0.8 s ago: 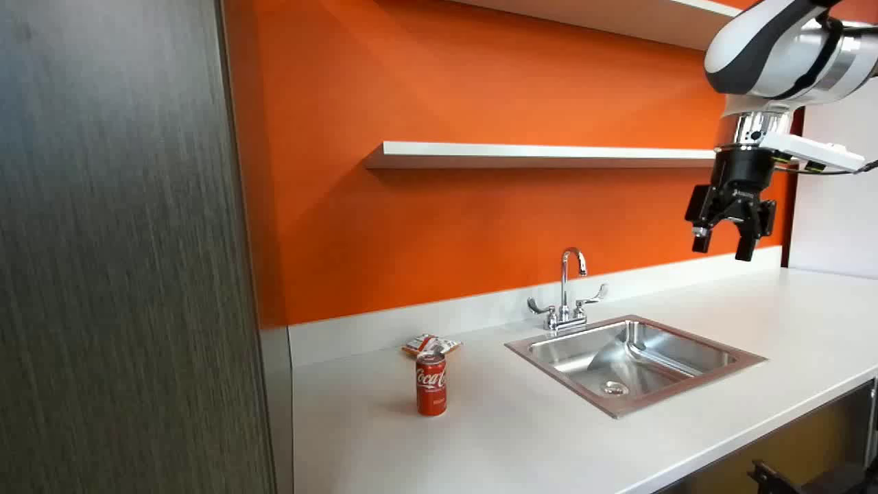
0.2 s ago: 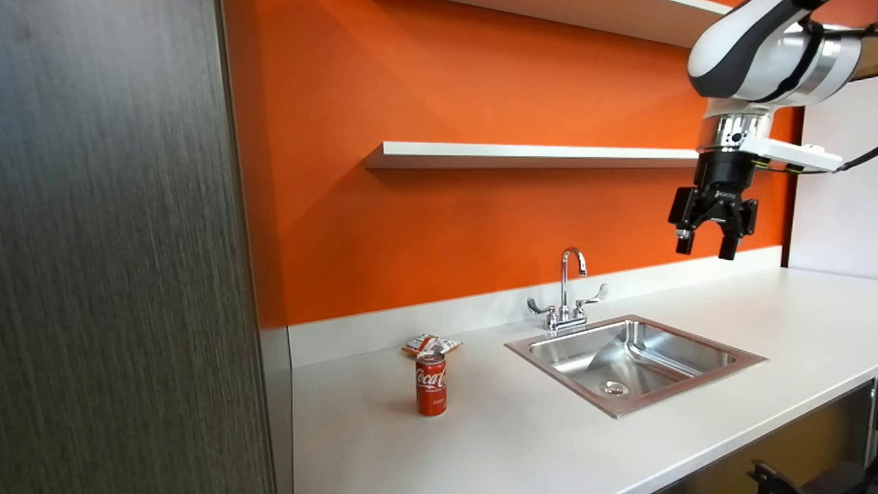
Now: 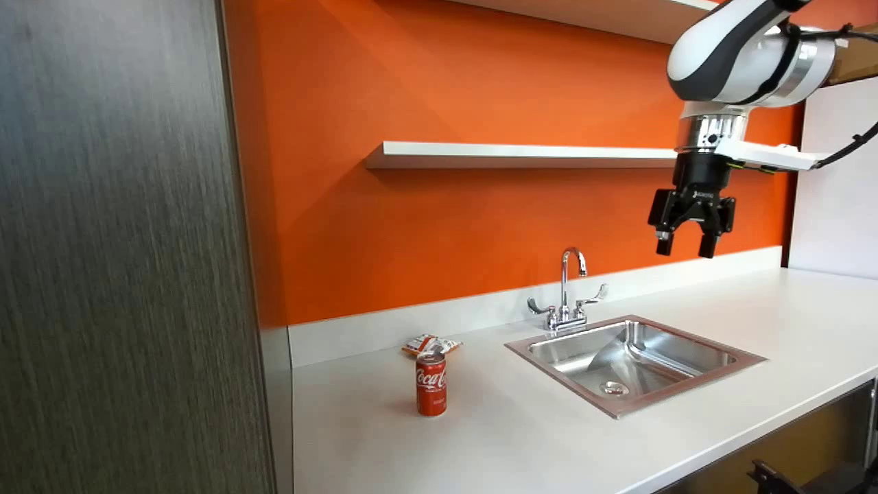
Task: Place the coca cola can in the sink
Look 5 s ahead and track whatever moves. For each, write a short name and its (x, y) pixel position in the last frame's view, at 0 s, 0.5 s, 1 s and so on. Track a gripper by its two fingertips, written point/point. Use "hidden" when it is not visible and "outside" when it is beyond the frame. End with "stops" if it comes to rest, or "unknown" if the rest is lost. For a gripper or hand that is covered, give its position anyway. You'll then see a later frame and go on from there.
gripper: (702, 257)/(665, 255) (647, 258)/(610, 263) (609, 277)/(572, 286) (565, 297)/(529, 306) (530, 319)/(493, 328) (494, 333)/(455, 341) (469, 349)/(428, 358) (459, 351)/(418, 360) (454, 356)/(413, 364) (451, 362)/(410, 371) (451, 366)/(412, 374)

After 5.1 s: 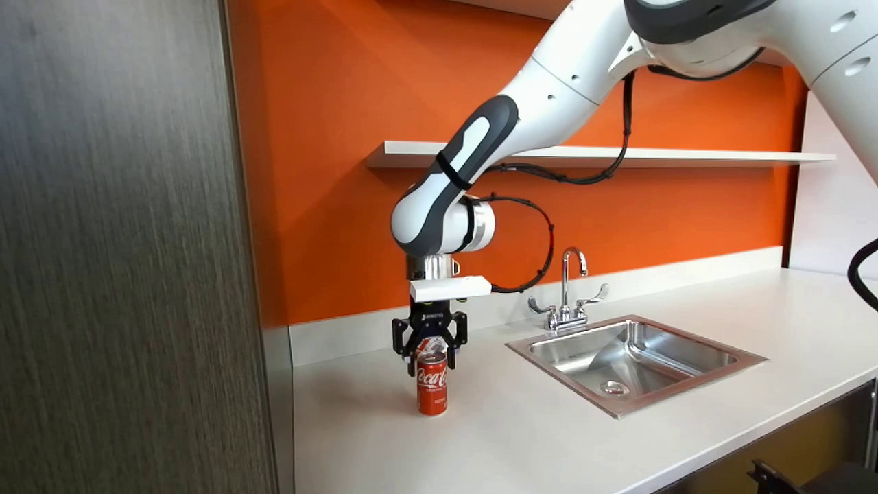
red coca cola can: (432, 386) (435, 382) (451, 346) (490, 339) (538, 342) (586, 345) (603, 360) (613, 377) (623, 394) stops
gripper: (450, 367)/(413, 375) (448, 369)/(421, 375) (460, 337)/(433, 341) (507, 311)/(482, 313) (572, 308)/(546, 307) (606, 332)/(580, 330) (622, 362)/(594, 360) (634, 383)/(606, 379) (638, 389)/(610, 385) (641, 389)/(609, 384) (646, 378)/(604, 372)

